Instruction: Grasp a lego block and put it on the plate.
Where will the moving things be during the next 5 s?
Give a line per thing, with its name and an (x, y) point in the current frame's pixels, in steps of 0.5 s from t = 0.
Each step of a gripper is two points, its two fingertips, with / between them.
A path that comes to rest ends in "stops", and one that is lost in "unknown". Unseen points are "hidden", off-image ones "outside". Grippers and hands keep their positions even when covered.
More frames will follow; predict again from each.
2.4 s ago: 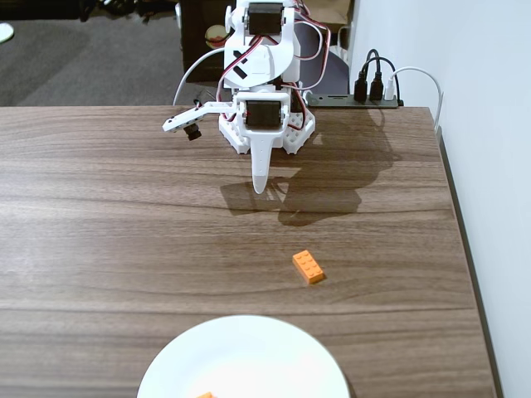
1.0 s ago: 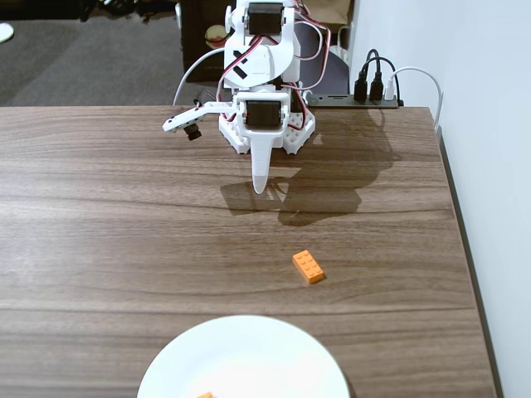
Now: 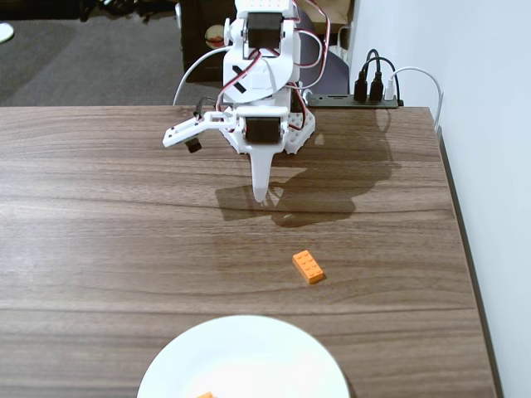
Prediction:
gripper: (260, 201)/(260, 201) (258, 201)/(258, 201) (263, 214)/(263, 214) (280, 217)/(280, 217) (280, 222)/(281, 222) (288, 229)/(288, 229) (289, 226)/(311, 219) (283, 220)/(351, 196) (273, 247)/(342, 223) (274, 266)/(341, 244) (282, 271)/(344, 251)

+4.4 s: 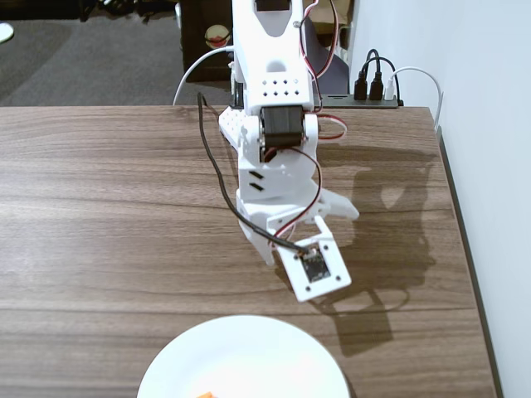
orange lego block: (308, 267) (308, 267) (308, 267) (308, 267) (304, 268) (300, 270) (297, 271) (289, 274) (278, 279) (249, 319) (240, 346)
gripper: (273, 262)/(341, 240) (281, 271)/(345, 251) (283, 275)/(339, 258) (283, 278)/(312, 270) (285, 277)/(314, 269) (288, 275)/(300, 271) (287, 275)/(298, 272) (292, 265)/(304, 263) (277, 275)/(290, 275) (251, 323)/(264, 323) (234, 353)/(247, 354)

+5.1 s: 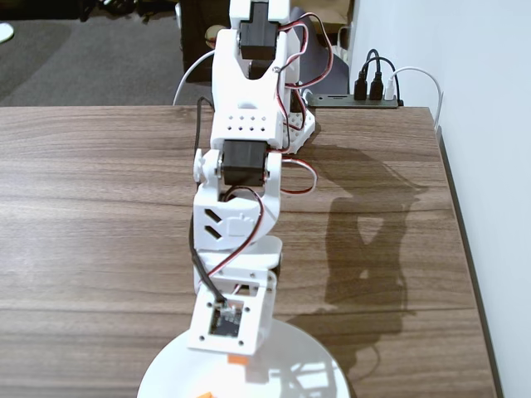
orange lego block: (239, 350) (243, 369) (244, 377) stops
gripper: (234, 353)/(247, 354) (235, 354)/(260, 357) (238, 346)/(272, 350) (258, 289)/(260, 289) (262, 249)/(263, 249) (274, 235)/(274, 235) (274, 221)/(275, 222) (265, 207)/(265, 207) (263, 193)/(263, 193) stops

